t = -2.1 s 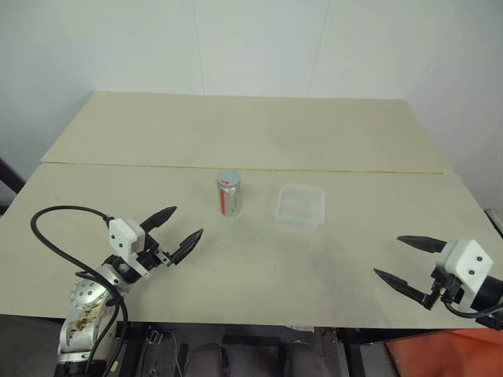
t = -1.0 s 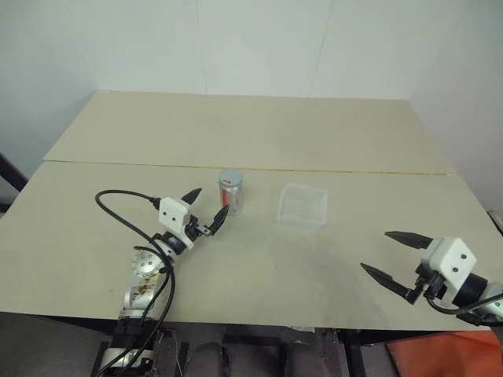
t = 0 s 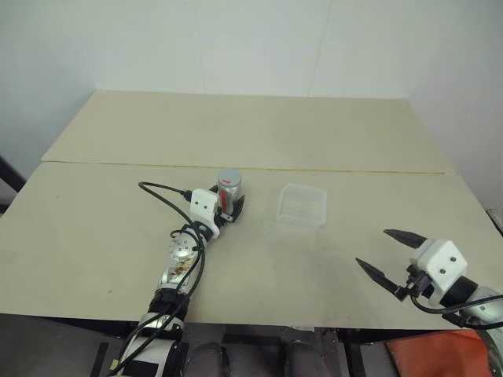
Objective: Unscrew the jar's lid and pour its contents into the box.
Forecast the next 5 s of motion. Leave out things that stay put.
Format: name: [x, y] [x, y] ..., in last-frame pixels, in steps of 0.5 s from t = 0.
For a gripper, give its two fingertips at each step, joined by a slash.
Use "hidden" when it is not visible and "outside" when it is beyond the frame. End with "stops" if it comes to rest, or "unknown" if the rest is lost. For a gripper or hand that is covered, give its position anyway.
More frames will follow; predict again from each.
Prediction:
silver jar with red stripe: [229, 195] [237, 188] [254, 192] [266, 199] [265, 200] [265, 201] [265, 201] [266, 200] [265, 201] [264, 202] [265, 207]
grey lid with red arrow: [229, 177] [237, 170] [255, 175] [268, 182] [268, 184] [268, 185] [269, 185] [269, 183] [267, 185] [266, 186] [267, 191]
left gripper: [222, 185]/[244, 195] [229, 181]/[249, 187] [246, 186]/[267, 195] [255, 190]/[277, 203] [255, 191]/[276, 205] [256, 192]/[276, 206] [256, 193]/[275, 207] [256, 192]/[277, 205] [255, 194]/[276, 207] [255, 195]/[274, 208] [257, 200]/[277, 213]
right gripper: [383, 230]/[355, 258] [379, 212]/[348, 238] [299, 173]/[266, 194] [282, 169]/[251, 189] [278, 170]/[250, 189] [276, 171]/[251, 189] [273, 172]/[251, 188] [279, 170]/[249, 192] [276, 171]/[250, 190] [273, 172]/[250, 189] [271, 177]/[253, 198]

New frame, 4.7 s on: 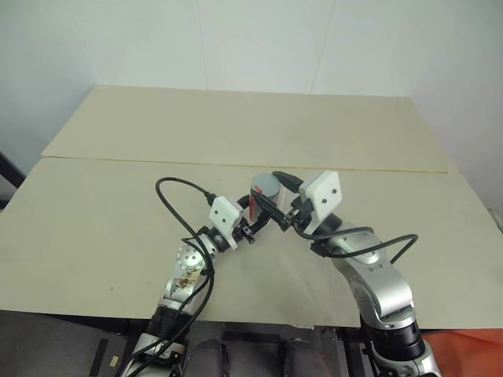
silver jar with red stripe: [263, 202] [266, 210] [271, 211] [272, 212] [273, 213] [276, 212] [277, 208] [278, 205] [278, 205] [279, 206] [278, 212]
grey lid with red arrow: [266, 186] [268, 194] [273, 195] [274, 196] [275, 197] [278, 195] [280, 193] [281, 191] [281, 191] [282, 192] [281, 198]
left gripper: [255, 195]/[274, 208] [258, 203]/[279, 217] [263, 204]/[285, 217] [264, 204]/[286, 218] [265, 205]/[287, 219] [267, 204]/[289, 218] [268, 202]/[290, 216] [268, 200]/[290, 214] [268, 200]/[290, 214] [269, 200]/[290, 216] [270, 205]/[291, 221]
right gripper: [272, 173]/[250, 189] [270, 179]/[255, 204] [268, 180]/[266, 208] [266, 180]/[270, 210] [283, 176]/[284, 212] [296, 173]/[285, 208] [292, 173]/[271, 201] [288, 173]/[257, 193] [286, 175]/[259, 193] [283, 178]/[262, 195] [277, 183]/[265, 207]

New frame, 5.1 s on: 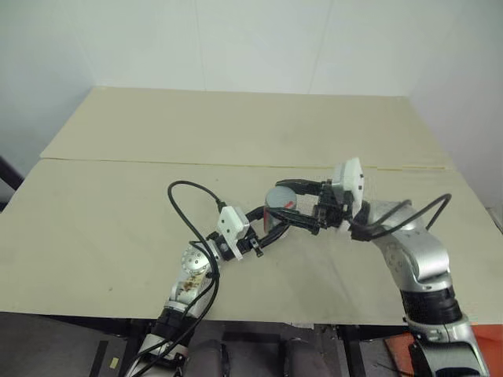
right gripper: [275, 184]/[266, 209] [267, 186]/[268, 212] [274, 176]/[276, 209] [273, 168]/[269, 207] [272, 167]/[261, 204] [284, 171]/[271, 207] [298, 176]/[284, 210] [286, 175]/[272, 214] [272, 166]/[253, 201] [283, 169]/[263, 201] [300, 174]/[282, 208]

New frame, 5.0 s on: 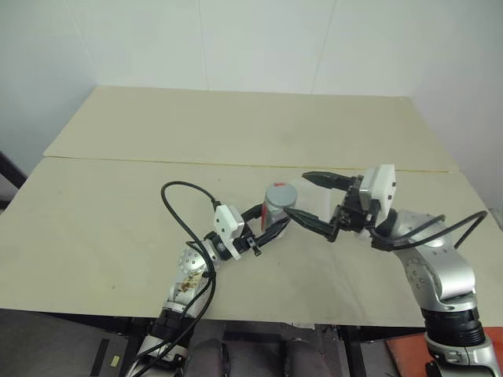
right gripper: [301, 174]/[283, 209] [315, 169]/[295, 204] [293, 169]/[274, 205] [282, 170]/[263, 206] [292, 173]/[273, 207] [302, 176]/[283, 209] [312, 178]/[292, 210] [310, 176]/[294, 211] [284, 174]/[269, 207] [281, 177]/[268, 209] [277, 181]/[268, 206]

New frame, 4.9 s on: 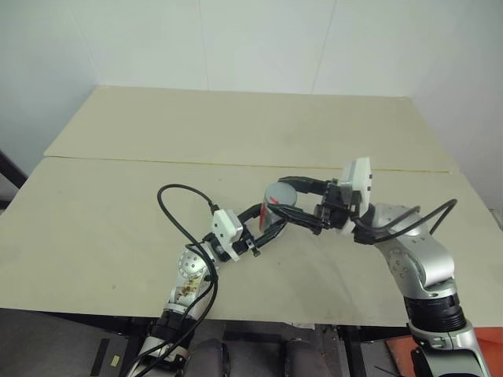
silver jar with red stripe: [277, 211] [279, 216] [277, 218] [278, 225] [275, 224] [265, 208] [256, 189] [250, 170] [291, 154] [309, 167] [297, 156]
grey lid with red arrow: [281, 195] [284, 199] [282, 202] [284, 195] [324, 192] [352, 229] [355, 255] [357, 259] [363, 265] stops
left gripper: [266, 203]/[288, 219] [269, 207]/[292, 223] [267, 209]/[290, 226] [269, 216]/[290, 234] [266, 216]/[286, 234] [256, 201]/[276, 215] [249, 182]/[268, 195] [244, 163]/[260, 178] [294, 145]/[303, 152] [317, 159]/[323, 163] [300, 146]/[307, 156]
right gripper: [277, 180]/[266, 205] [277, 184]/[273, 212] [274, 187]/[273, 215] [275, 179]/[276, 209] [318, 178]/[312, 199] [351, 219]/[337, 231] [362, 231]/[342, 245] [374, 211]/[347, 231] [373, 220]/[346, 240] stops

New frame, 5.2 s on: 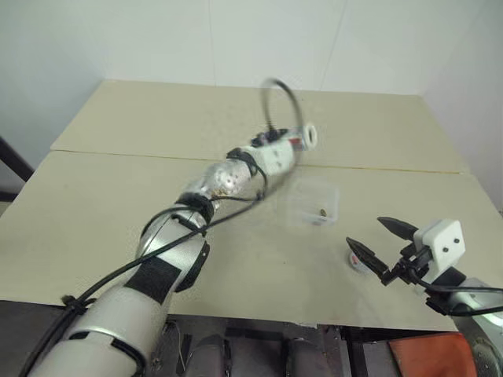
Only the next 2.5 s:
silver jar with red stripe: [289, 141] [256, 163] [242, 181] [236, 186] stops
grey lid with red arrow: [362, 262] [358, 258] [356, 257] [355, 257] [353, 255] [351, 254]
small brown nut: [323, 212] [320, 211] [318, 211] [316, 211] stops
left gripper: [288, 130]/[297, 144] [249, 158]/[266, 165] [234, 177]/[253, 183] [221, 186]/[253, 198] [200, 190]/[229, 208] [182, 197]/[206, 230]
right gripper: [377, 218]/[346, 237] [355, 214]/[329, 235] [351, 217]/[325, 238] [348, 220]/[323, 242] [351, 228]/[329, 252] [373, 240]/[358, 274]

